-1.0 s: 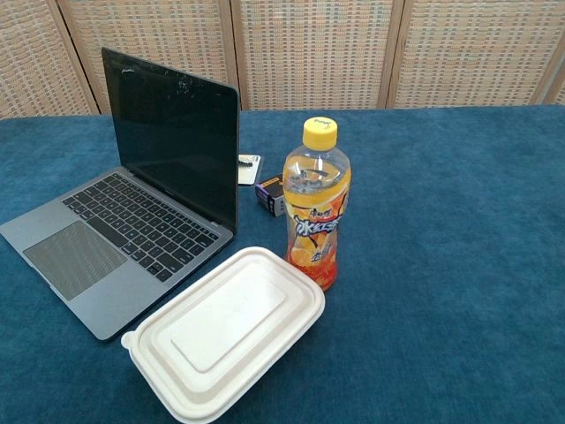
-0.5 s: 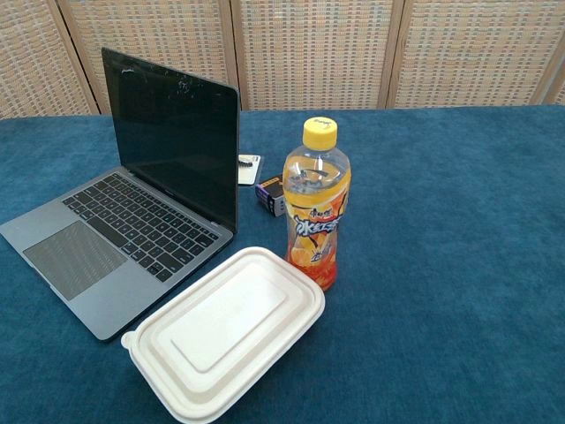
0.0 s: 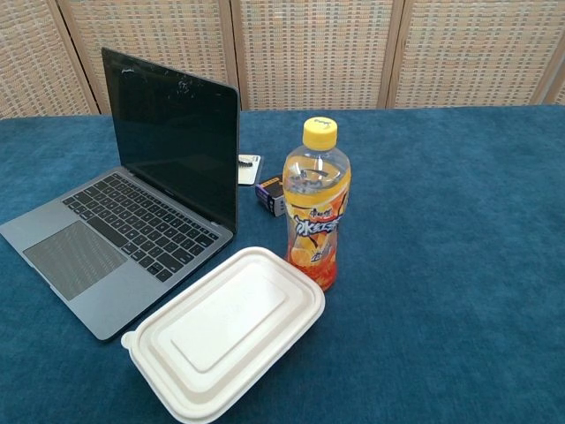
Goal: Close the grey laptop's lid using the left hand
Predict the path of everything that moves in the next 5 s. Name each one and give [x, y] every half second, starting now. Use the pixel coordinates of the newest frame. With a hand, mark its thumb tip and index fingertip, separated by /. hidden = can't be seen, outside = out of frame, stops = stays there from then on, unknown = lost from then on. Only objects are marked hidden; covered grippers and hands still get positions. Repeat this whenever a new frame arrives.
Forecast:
five-fingered robot hand: outside outside outside [2, 42]/[55, 31] [40, 40]/[107, 33] [97, 31]/[156, 34] [123, 40]/[176, 47] [129, 33]/[179, 50] [131, 34]/[175, 62] [127, 34]/[163, 71] [124, 30]/[153, 77]

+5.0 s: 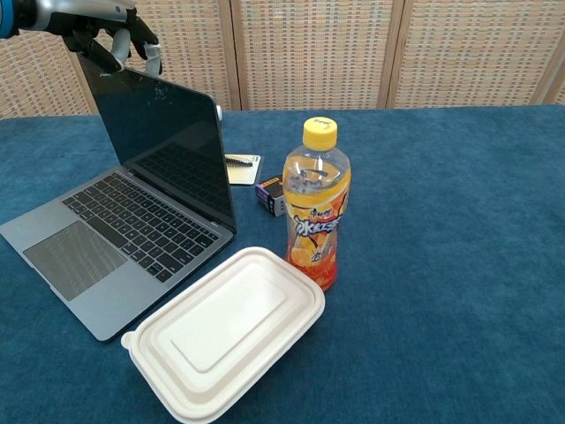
grey laptop: [126, 197] [121, 202] [116, 218] [113, 235] [110, 237] [108, 238] [110, 244] [113, 247] stops
five-fingered robot hand: [124, 30]/[152, 78] [105, 37]/[131, 88] [85, 50]/[110, 107] [74, 75]/[96, 133] [64, 106]/[82, 164] [49, 149]/[66, 203] [42, 185]/[57, 236] [42, 210]/[55, 258] [42, 220]/[53, 251] [28, 194]/[37, 189] [0, 141]/[10, 110]

